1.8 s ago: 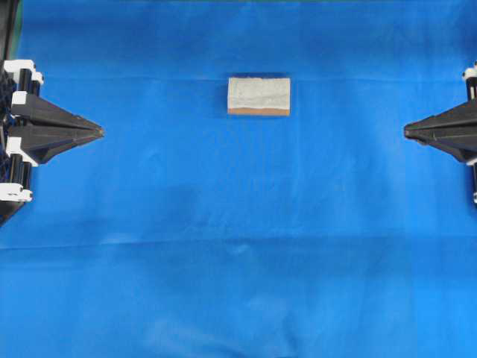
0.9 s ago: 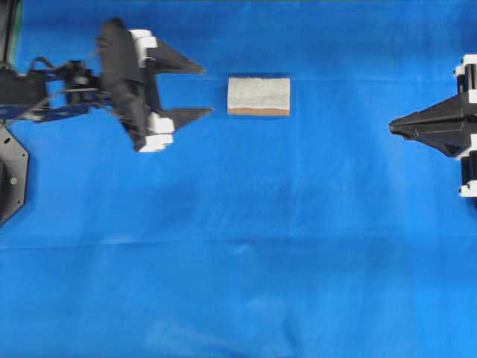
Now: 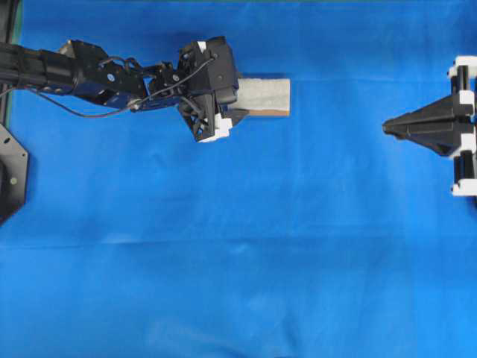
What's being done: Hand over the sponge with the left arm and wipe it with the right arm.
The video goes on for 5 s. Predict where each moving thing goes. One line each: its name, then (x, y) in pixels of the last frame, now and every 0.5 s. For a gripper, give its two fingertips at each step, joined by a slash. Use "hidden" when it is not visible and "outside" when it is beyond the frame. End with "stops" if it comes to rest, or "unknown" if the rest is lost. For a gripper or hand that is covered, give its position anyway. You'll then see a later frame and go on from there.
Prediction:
grey and orange sponge: (259, 95) (259, 95) (263, 116) (259, 140) (254, 165) (254, 165) (253, 164) (252, 163) (250, 163) (250, 162) (260, 163)
robot's left gripper: (244, 73)/(252, 119) (243, 83)/(251, 112) (247, 105)/(250, 126) (241, 154)/(243, 177) (239, 154)/(242, 177) (239, 153)/(242, 176) (238, 153)/(241, 176) (238, 152)/(241, 175) (239, 153)/(241, 172) (239, 140)/(244, 182) (198, 133)/(200, 180)
robot's right gripper: (390, 136)/(390, 119) (388, 136)/(387, 119) (381, 139)/(381, 122) (373, 139)/(373, 123) (361, 141)/(361, 125) (306, 188)/(305, 131) (267, 189)/(269, 135) (265, 190)/(268, 139) (263, 182)/(265, 147) (269, 176)/(270, 152) (283, 177)/(284, 154)

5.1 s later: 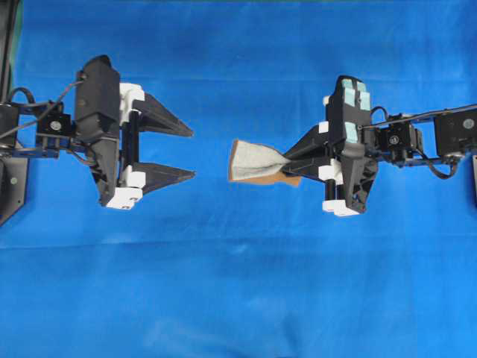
grey and orange sponge: (262, 163) (259, 177) (257, 174) (260, 140) (259, 144) (254, 182) (258, 155) (264, 111) (256, 163) (255, 184) (257, 156)
robot's right gripper: (284, 178)/(284, 154) (274, 189)/(275, 168) (272, 190)/(273, 170) (277, 135)/(281, 115) (274, 150)/(277, 130) (274, 218)/(274, 198) (275, 173)/(276, 153) (281, 116)/(286, 97) (272, 184)/(273, 164) (274, 210)/(274, 189) (274, 146)/(278, 126)

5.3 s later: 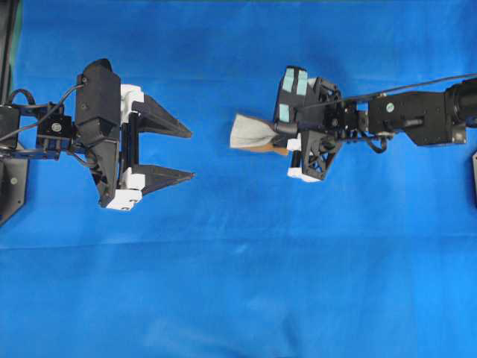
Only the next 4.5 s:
robot's left gripper: (192, 133)/(193, 179) (192, 133)/(193, 179) (192, 133)/(193, 179) (192, 133)/(193, 179) (193, 134)/(195, 180) (185, 126)/(185, 175) (117, 106)/(112, 162) (62, 111)/(55, 166) (59, 116)/(51, 170) (58, 116)/(51, 170)
robot's right gripper: (274, 150)/(277, 131) (274, 154)/(277, 134) (271, 167)/(278, 122) (277, 147)/(285, 97) (282, 154)/(288, 101) (295, 148)/(301, 93) (375, 132)/(382, 69) (432, 137)/(438, 76) (434, 145)/(440, 88) (434, 145)/(440, 88)

